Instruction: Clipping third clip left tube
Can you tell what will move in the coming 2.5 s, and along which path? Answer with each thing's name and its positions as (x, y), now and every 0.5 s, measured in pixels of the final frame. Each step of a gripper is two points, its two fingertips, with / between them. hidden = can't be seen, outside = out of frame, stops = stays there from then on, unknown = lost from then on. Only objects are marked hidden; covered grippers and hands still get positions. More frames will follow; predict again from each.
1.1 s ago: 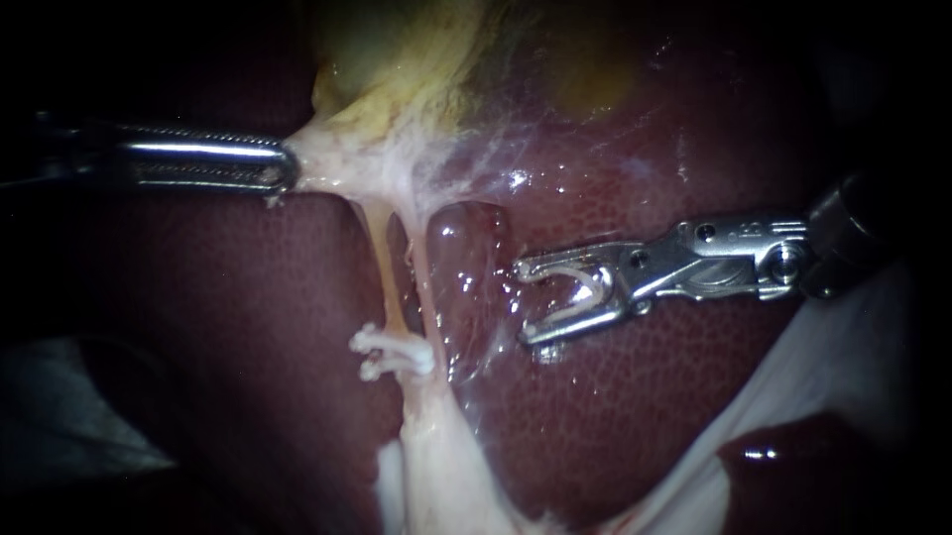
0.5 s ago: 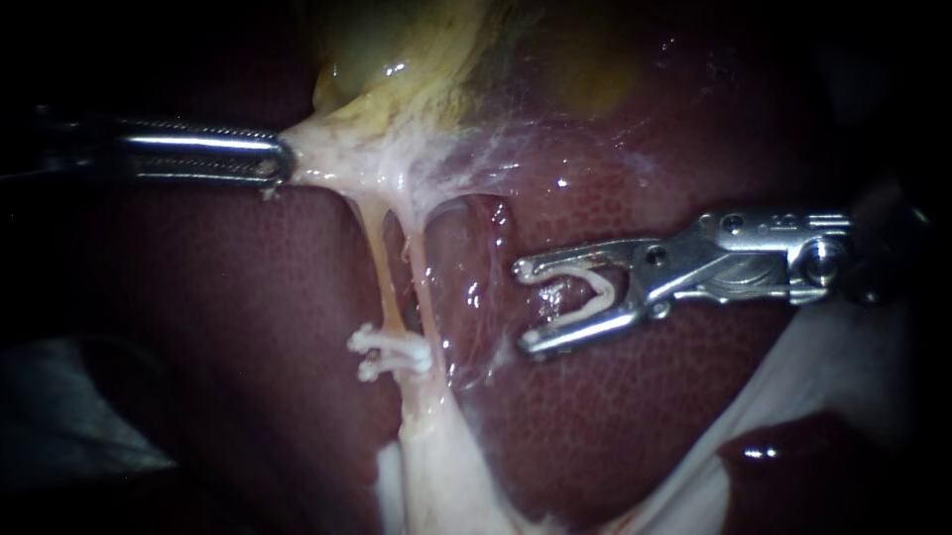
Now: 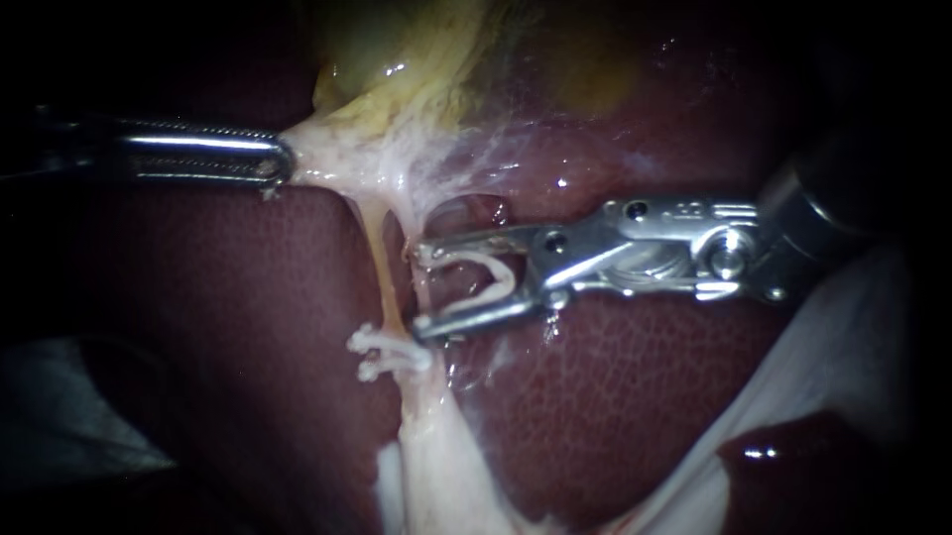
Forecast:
white surgical clip: (467, 285) (438, 289) (410, 292) (385, 293) (379, 285) (366, 285)
right gripper: (412, 251)/(416, 331) (388, 256)/(390, 334) (364, 262)/(363, 336) (343, 265)/(340, 336) (330, 259)/(329, 327) (317, 276)/(318, 305)

